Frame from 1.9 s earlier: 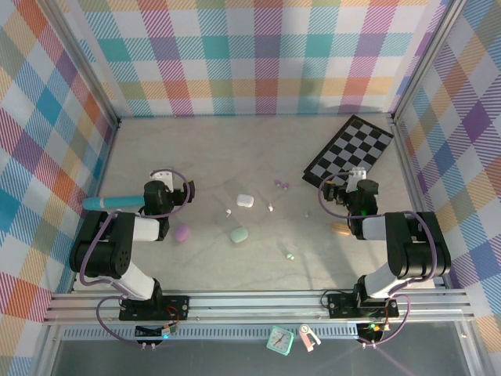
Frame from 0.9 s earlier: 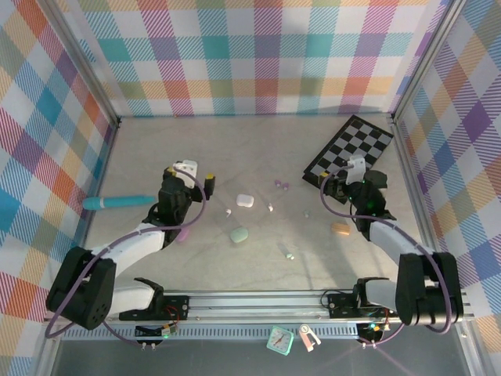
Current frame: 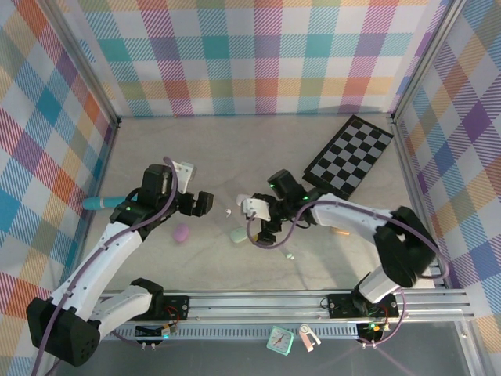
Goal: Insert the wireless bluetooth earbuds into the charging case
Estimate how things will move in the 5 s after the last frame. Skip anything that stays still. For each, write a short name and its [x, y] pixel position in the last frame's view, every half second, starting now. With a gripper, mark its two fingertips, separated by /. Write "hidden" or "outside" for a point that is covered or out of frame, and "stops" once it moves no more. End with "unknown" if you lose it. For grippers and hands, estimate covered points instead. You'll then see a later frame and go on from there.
mint green charging case: [239, 234] [239, 234] [238, 233] [239, 228] [254, 206] [255, 203] [256, 205] [257, 207] [256, 206] [255, 203] [255, 201]
robot's left gripper: [182, 188]/[209, 196] [177, 193]/[204, 200] [177, 193]/[204, 200] [182, 191]/[208, 200] [218, 192]/[236, 214] [249, 201]/[256, 223] [253, 202]/[257, 220] [254, 204]/[257, 218] [254, 203]/[257, 216] [254, 200]/[258, 213] [254, 199]/[257, 209]
robot's right gripper: [252, 238]/[250, 210] [246, 242]/[243, 224] [244, 240]/[242, 229] [244, 231]/[243, 222] [260, 212]/[261, 203] [261, 210]/[262, 200] [261, 212]/[262, 203] [262, 214]/[263, 206] [262, 212]/[262, 204] [261, 210]/[261, 202] [262, 207]/[263, 200]

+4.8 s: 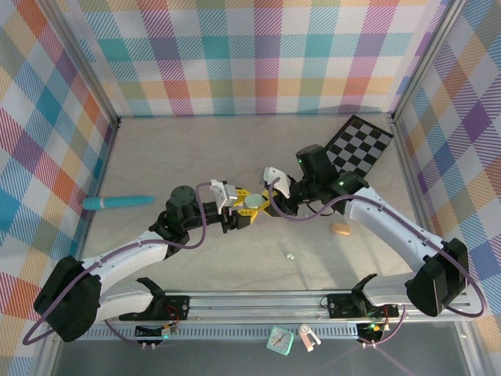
mint green charging case: [254, 201] [256, 202] [260, 205] [261, 208] [261, 210] [261, 203] stops
robot's left gripper: [254, 198]/[258, 212] [254, 199]/[257, 209] [259, 203]/[261, 214] [262, 209]/[262, 219] [263, 208]/[263, 220] [263, 200]/[263, 219] [263, 197]/[264, 217] [263, 198]/[264, 215] [263, 201]/[264, 213] stops
robot's right gripper: [261, 208]/[262, 200] [262, 209]/[264, 199] [263, 216]/[263, 202] [265, 221]/[264, 208] [266, 220]/[265, 210] [266, 212]/[265, 202] [266, 211]/[265, 202] [266, 212]/[266, 202] [267, 212]/[266, 203] [267, 214]/[267, 200] [269, 210]/[270, 195]

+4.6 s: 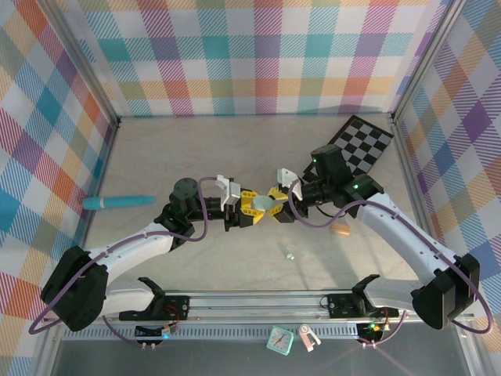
mint green charging case: [264, 203] [264, 201] [264, 199] [261, 193] [256, 185] [252, 182] [250, 181] [249, 182] [249, 182] [233, 171] [218, 160]
robot's left gripper: [263, 203]/[264, 213] [262, 202]/[263, 211] [262, 201]/[263, 211] [261, 195]/[262, 204] [256, 187]/[257, 196] [251, 183]/[253, 192] [249, 183]/[251, 193] [248, 185]/[250, 194] [248, 185]/[250, 194] [236, 176]/[238, 184] [215, 162]/[219, 169]
robot's right gripper: [268, 213]/[268, 199] [270, 208]/[271, 193] [271, 196]/[275, 180] [273, 194]/[281, 171] [302, 171]/[327, 159] [305, 199]/[326, 203] [305, 214]/[317, 220] [303, 210]/[311, 214] [300, 206]/[307, 209] [303, 209]/[312, 209] [300, 211]/[309, 208]

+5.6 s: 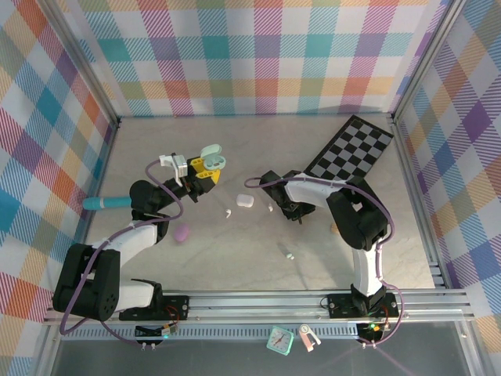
mint green charging case: [213, 157] [213, 157] [213, 157] [219, 161] [236, 168] [247, 173] [251, 176] [253, 173] [253, 172] [249, 169] [243, 167]
first mint green earbud: hidden hidden hidden hidden hidden hidden [257, 178] [257, 177] [256, 177] [251, 175] [246, 173]
robot's left gripper: [214, 161]/[218, 169] [214, 161]/[218, 169] [214, 161]/[218, 169] [216, 163]/[220, 170] [235, 173]/[239, 181] [250, 177]/[252, 185] [253, 179]/[254, 188] [254, 176]/[256, 184] [254, 175]/[256, 184] [247, 169]/[249, 177] [241, 166]/[243, 175]
robot's right gripper: [303, 212]/[309, 209] [306, 212]/[311, 209] [307, 212]/[310, 209] [295, 200]/[299, 199] [276, 188]/[280, 188] [263, 177]/[266, 176] [260, 176]/[263, 175] [261, 175]/[264, 174] [259, 175]/[266, 173] [281, 195]/[289, 192] [285, 237]/[295, 240]

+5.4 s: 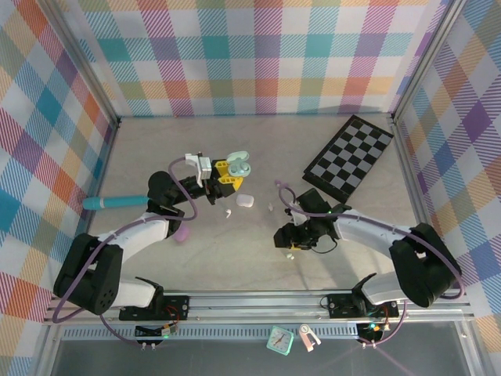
mint green charging case: [239, 164] [239, 166] [239, 166] [239, 166] [239, 166] [241, 168] [250, 174] [256, 172] [261, 170] stops
first mint green earbud: [241, 171] [241, 173] [241, 173] [241, 173] [241, 173] [243, 175] [252, 181] [259, 179] hidden hidden hidden
second mint green earbud: [290, 256] [290, 256] [289, 257] [289, 260] [289, 261] [290, 251] [284, 219] hidden hidden hidden hidden
robot's left gripper: [239, 167]/[241, 176] [238, 168]/[241, 177] [238, 168]/[241, 177] [238, 169]/[241, 178] [238, 169]/[241, 178] [240, 171]/[243, 180] [250, 178]/[253, 187] [256, 176]/[260, 184] [261, 173]/[265, 181] stops
robot's right gripper: [275, 245]/[286, 247] [276, 247]/[287, 248] [281, 255]/[290, 255] [282, 258]/[289, 258] [284, 258]/[289, 259] [287, 250]/[291, 251] [280, 206]/[284, 206] [266, 173]/[270, 173] [259, 170]/[263, 169] [257, 168]/[261, 167] [256, 167]/[260, 166]

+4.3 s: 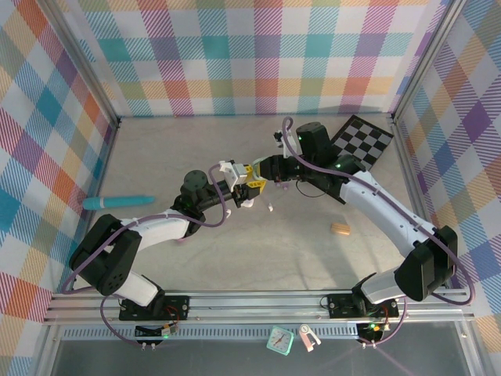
mint green charging case: [262, 169] [262, 169] [261, 168] [261, 167] [261, 169] [261, 167] [261, 164] [261, 162] [262, 164] [281, 183] [306, 216]
robot's left gripper: [261, 172]/[265, 180] [261, 172]/[266, 181] [260, 171]/[265, 179] [260, 170]/[265, 178] [260, 171]/[264, 180] [259, 169]/[264, 177] [259, 162]/[264, 170] [261, 161]/[266, 170] [259, 157]/[270, 178] [253, 176]/[265, 204] [254, 193]/[262, 220]
robot's right gripper: [258, 170]/[261, 170] [256, 167]/[260, 167] [255, 166]/[261, 166] [264, 165]/[274, 164] [259, 154]/[274, 154] [268, 159]/[283, 162] [264, 159]/[269, 168] [262, 156]/[264, 164] [264, 160]/[265, 163] [283, 174]/[287, 177] [307, 211]/[311, 216]

